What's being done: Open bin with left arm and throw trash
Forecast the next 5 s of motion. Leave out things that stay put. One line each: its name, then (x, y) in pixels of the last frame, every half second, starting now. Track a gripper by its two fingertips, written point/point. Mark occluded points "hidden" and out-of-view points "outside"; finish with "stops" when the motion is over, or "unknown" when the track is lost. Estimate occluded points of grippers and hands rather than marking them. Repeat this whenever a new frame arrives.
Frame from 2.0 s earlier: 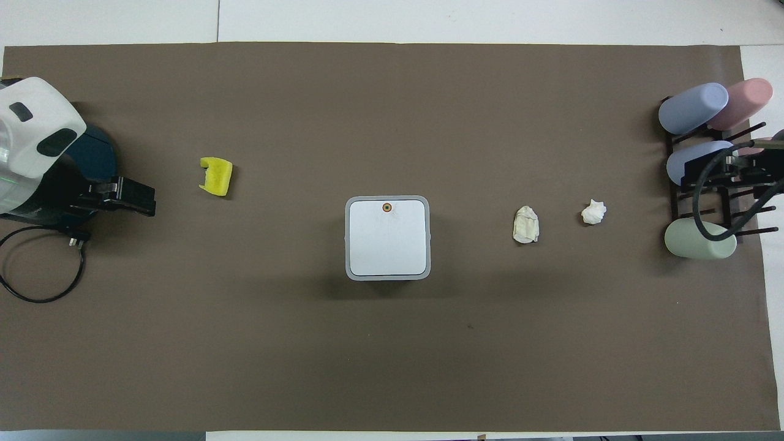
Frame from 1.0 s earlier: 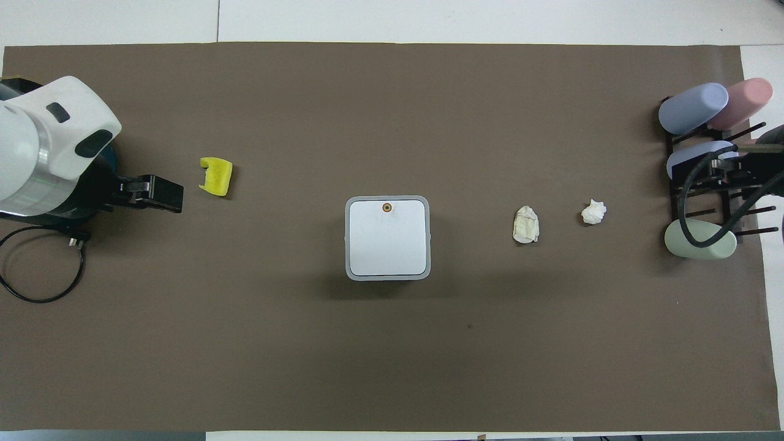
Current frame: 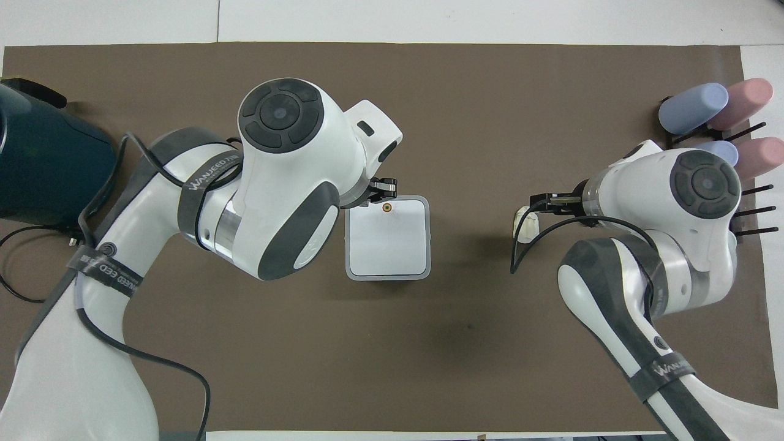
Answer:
white bin lid: (387, 238) (387, 238) (387, 238) (387, 238) (387, 238) (387, 238) (387, 238) (387, 238) (387, 240) (387, 259) (387, 269)
large crumpled paper wad: (526, 225) (526, 225) (526, 225) (530, 222) (535, 213) (545, 193) (546, 196) (543, 196) (528, 201) (509, 203) (446, 213)
robot's left gripper: (363, 197)/(363, 197) (380, 200)/(380, 200) (382, 199)/(382, 199) (383, 200)/(383, 200) (384, 200)/(383, 200) (384, 200)/(383, 200) (384, 201)/(383, 201) (382, 202)/(381, 202) (360, 203)/(360, 203) (312, 201)/(311, 201) (234, 194)/(233, 193)
robot's right gripper: (585, 208)/(538, 206) (566, 222)/(522, 221) (547, 228)/(525, 227) (536, 226)/(535, 226) (542, 209)/(541, 209) (550, 197)/(549, 197) (552, 201)/(551, 200) (549, 201)/(548, 201) (536, 205)/(535, 205) (496, 208)/(495, 208) (428, 215)/(427, 215)

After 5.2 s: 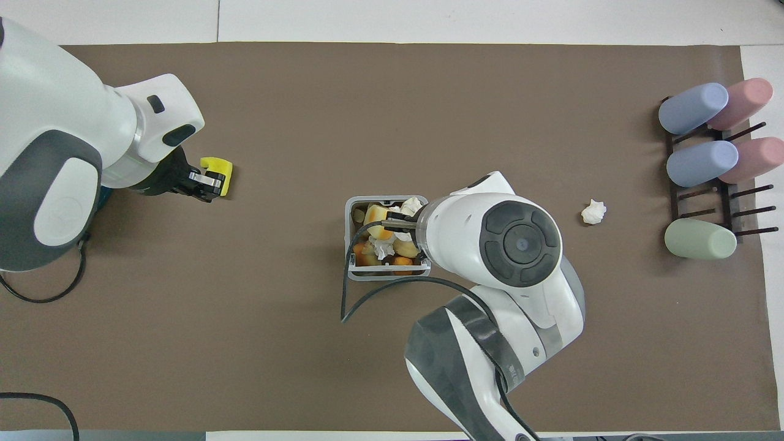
yellow sponge piece: (217, 176) (217, 176) (217, 176) (217, 176) (217, 177) (218, 173) (270, 170) (342, 195) (390, 232) (391, 242) (393, 244)
large crumpled paper wad: (410, 219) (400, 225) (387, 240) (394, 246) (405, 244) stops
small crumpled paper wad: (593, 213) (593, 213) (593, 213) (593, 213) hidden (593, 213) (593, 213) hidden hidden hidden (576, 190)
robot's left gripper: (207, 192)/(207, 192) (204, 192)/(171, 188) (221, 176)/(176, 173) (238, 174)/(196, 174) (238, 173)/(200, 172) (220, 171)/(218, 171) (265, 157)/(264, 157) (377, 200)/(376, 201) (390, 225)/(389, 225) (393, 236)/(392, 236) (406, 231)/(375, 233)
robot's right gripper: (415, 225)/(414, 225) (418, 230)/(402, 228) (432, 236)/(381, 228) (453, 221)/(403, 212) (554, 192)/(507, 188) (603, 193)/(559, 191) (600, 201)/(558, 202) (608, 208)/(565, 216) (604, 210)/(573, 217) (591, 210)/(583, 211) (571, 186)/(562, 187)

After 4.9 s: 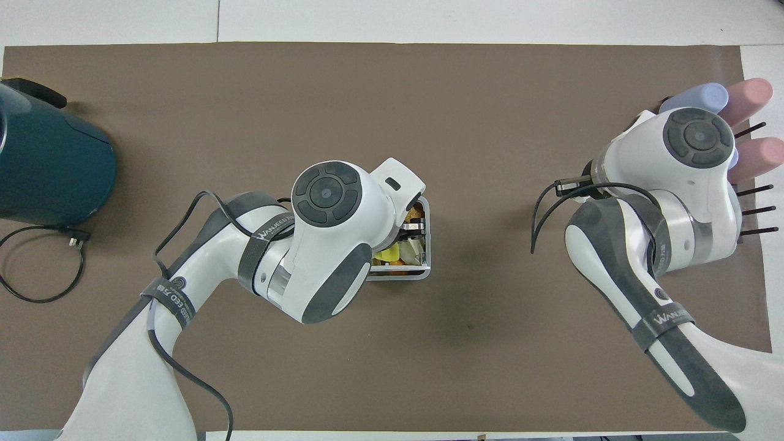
small crumpled paper wad: (586, 195) (548, 183) (509, 187) (463, 194) hidden hidden (374, 254) stops
robot's left gripper: (402, 233)/(381, 235) (413, 227)/(362, 231) (365, 190)/(313, 200) (227, 165)/(171, 175) (142, 197)/(76, 198) (139, 210)/(72, 208) (142, 189)/(75, 190) (134, 204)/(69, 208) stops
robot's right gripper: (581, 192)/(573, 193) (543, 182)/(534, 182) (496, 188)/(487, 187) (427, 202)/(418, 199) (385, 225)/(376, 223) (374, 235)/(366, 234) (389, 242)/(349, 233) (418, 224)/(369, 213) (524, 166)/(475, 161) (609, 148)/(556, 146) (658, 157)/(597, 159)

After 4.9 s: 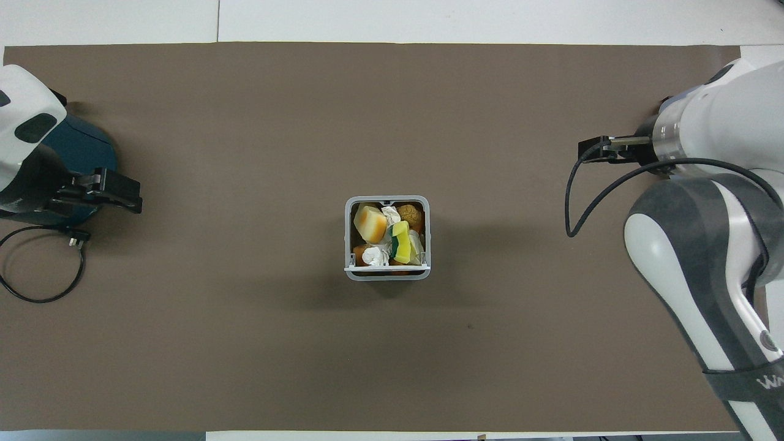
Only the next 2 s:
robot's right gripper: (654, 157)/(594, 158) (697, 171)/(631, 169) (706, 199)/(638, 196) (712, 202)/(644, 198) unknown

